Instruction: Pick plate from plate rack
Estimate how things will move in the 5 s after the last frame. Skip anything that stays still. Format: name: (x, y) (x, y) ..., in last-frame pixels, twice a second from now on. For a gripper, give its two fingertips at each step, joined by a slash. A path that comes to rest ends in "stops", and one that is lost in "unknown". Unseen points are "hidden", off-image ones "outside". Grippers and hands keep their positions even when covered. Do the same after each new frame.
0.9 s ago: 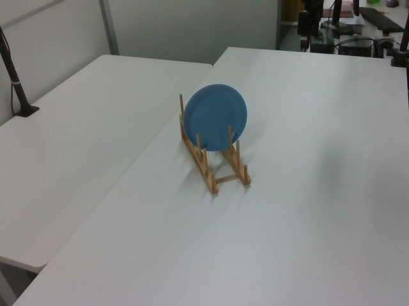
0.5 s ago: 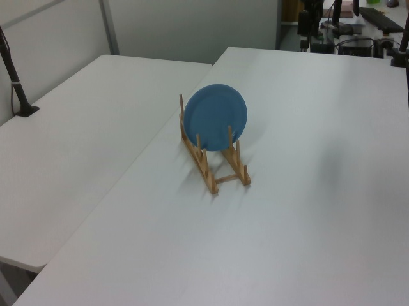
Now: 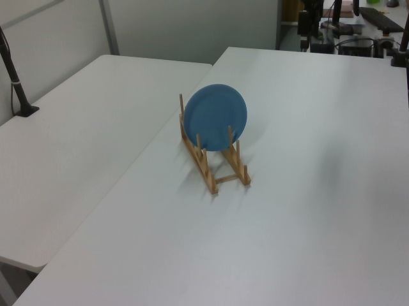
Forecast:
blue plate: (215, 117) (215, 117) (215, 117) (215, 117) (215, 117) (215, 117) (215, 118) (211, 113) (211, 96) (223, 70) (253, 66)
wooden plate rack: (212, 145) (212, 145) (212, 145) (212, 145) (212, 145) (212, 145) (212, 145) (207, 147) stops
gripper: (314, 36)/(305, 48) (314, 36)/(305, 48) (313, 38)/(304, 50) (284, 48)/(277, 61) (251, 62)/(244, 75) (231, 79)/(227, 89) (228, 86)/(225, 94) (227, 87)/(226, 89) (225, 70)/(224, 72) (237, 40)/(236, 42) (264, 39)/(263, 40)

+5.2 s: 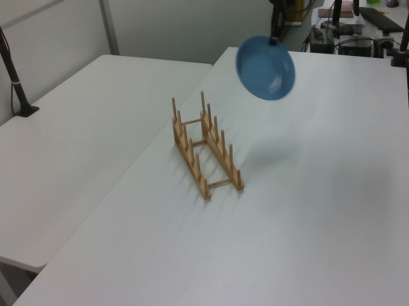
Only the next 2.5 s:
blue plate: (265, 68) (293, 102) (312, 133) (321, 147) stops
gripper: (273, 44)/(273, 45) (289, 78)/(290, 79) (302, 112)/(303, 113) (307, 128)/(309, 129) (296, 109)/(306, 117) (294, 67)/(298, 79)

